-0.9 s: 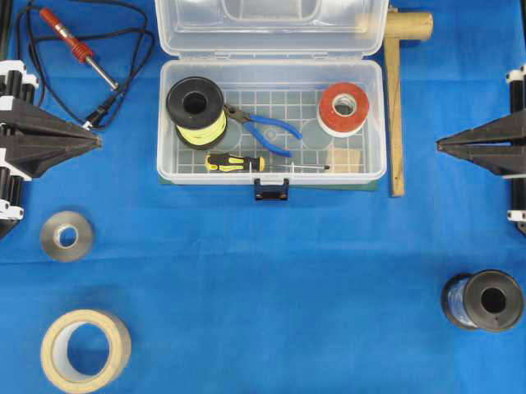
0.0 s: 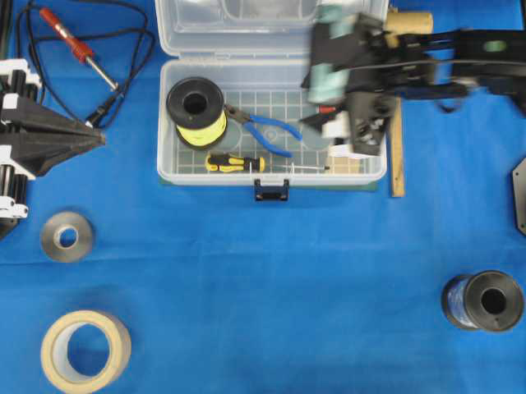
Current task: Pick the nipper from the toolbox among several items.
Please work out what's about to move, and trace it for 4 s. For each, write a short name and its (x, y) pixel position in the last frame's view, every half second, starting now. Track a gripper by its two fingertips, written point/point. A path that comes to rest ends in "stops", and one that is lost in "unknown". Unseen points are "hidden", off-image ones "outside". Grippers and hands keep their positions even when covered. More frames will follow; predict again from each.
blue-handled pliers: (261, 128) (261, 128) (261, 128) (255, 104) (277, 176) (280, 244) (279, 259) (282, 258) (285, 257)
robot's right gripper: (297, 125)/(304, 79) (274, 133)/(280, 96) (274, 127)/(277, 113) (271, 102)/(274, 89) (292, 146)/(294, 131) (298, 250)/(299, 236) (298, 257)/(300, 244) (310, 259)/(316, 214) (394, 201)/(396, 146)

